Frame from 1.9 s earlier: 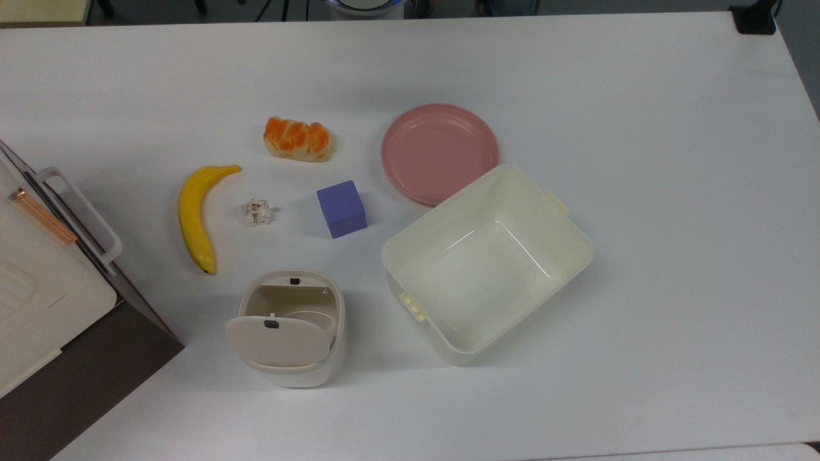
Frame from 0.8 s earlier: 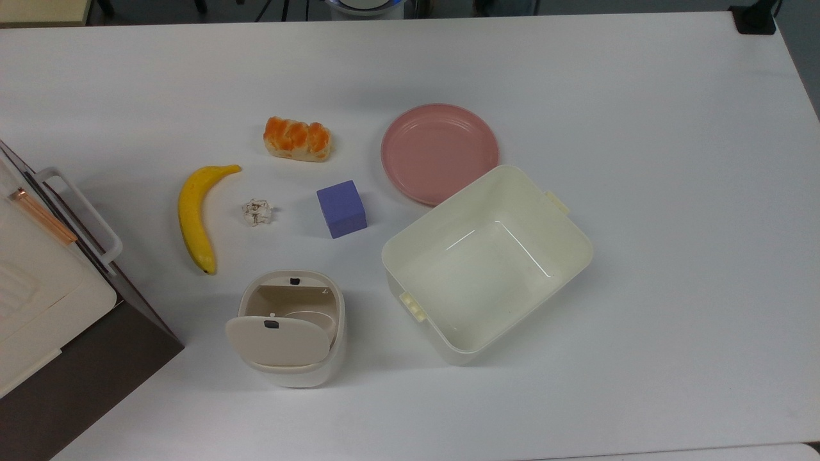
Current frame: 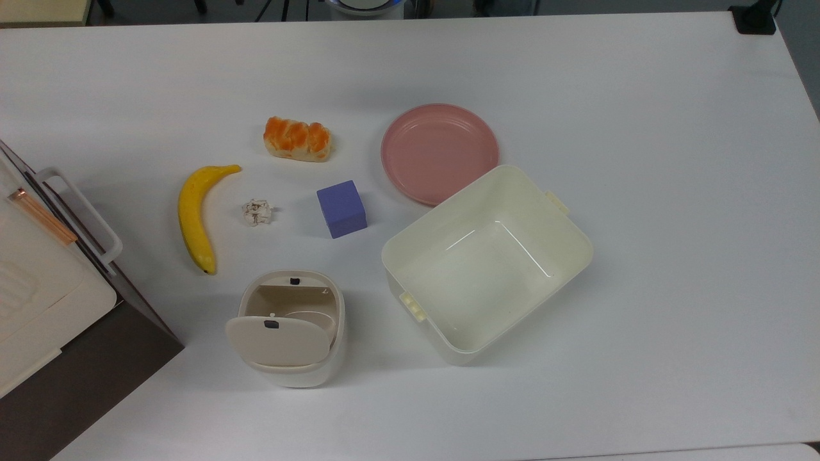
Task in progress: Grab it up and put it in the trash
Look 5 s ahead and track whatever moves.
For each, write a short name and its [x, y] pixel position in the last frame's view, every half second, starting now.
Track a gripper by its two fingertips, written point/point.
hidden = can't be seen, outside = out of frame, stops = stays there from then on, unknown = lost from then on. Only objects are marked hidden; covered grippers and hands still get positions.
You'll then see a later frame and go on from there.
gripper: [243, 0]/outside [243, 1]/outside [244, 1]/outside [244, 1]/outside [242, 2]/outside [241, 56]/[309, 56] [239, 101]/[303, 103] [218, 125]/[280, 129] [224, 168]/[281, 170] [220, 190]/[276, 193] [217, 198]/[270, 200]

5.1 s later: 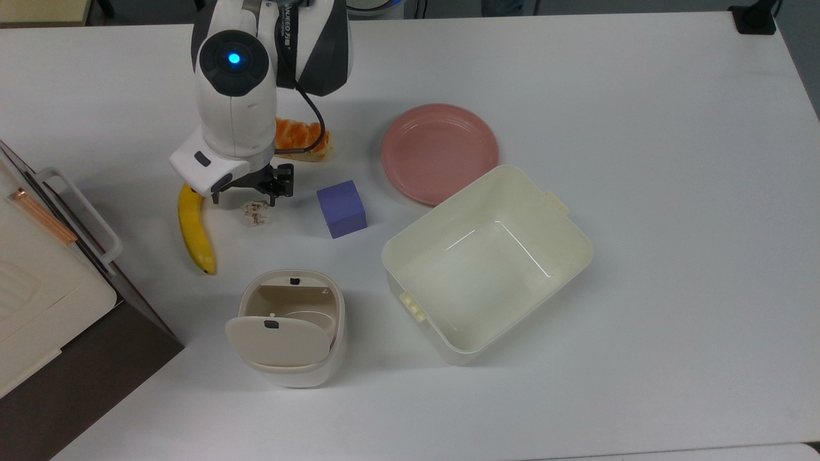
crumpled paper ball: [258, 213] [243, 219] [240, 220] [240, 220] [234, 221] [225, 222] [229, 224] [250, 232] [266, 262] [279, 290] [281, 291]
gripper: [219, 198]/[270, 201] [237, 203]/[253, 203] [242, 203]/[246, 203] [211, 199]/[260, 202] [198, 212]/[254, 215] [218, 219]/[233, 220] [222, 224]/[233, 224] [245, 232]/[254, 233] [262, 258]/[274, 259] [274, 288]/[285, 288] [276, 293]/[289, 294]

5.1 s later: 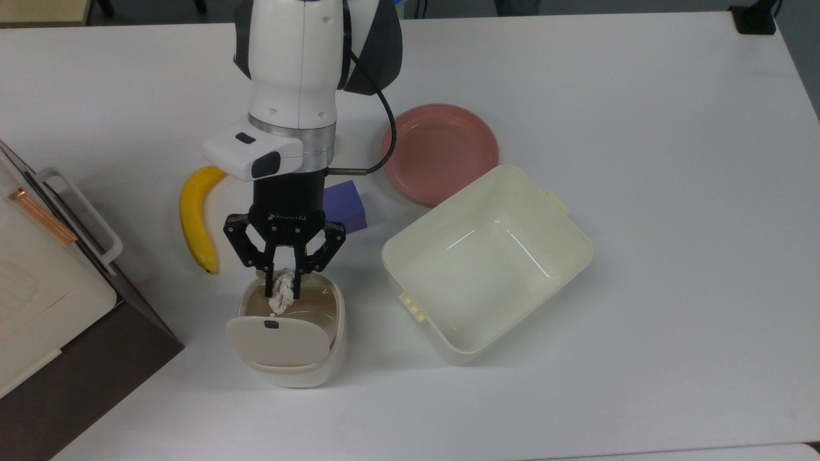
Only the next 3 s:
gripper: [272, 293]/[293, 294] [240, 282]/[312, 288] [206, 231]/[281, 245] [227, 58]/[302, 78] outside outside outside/[320, 4]

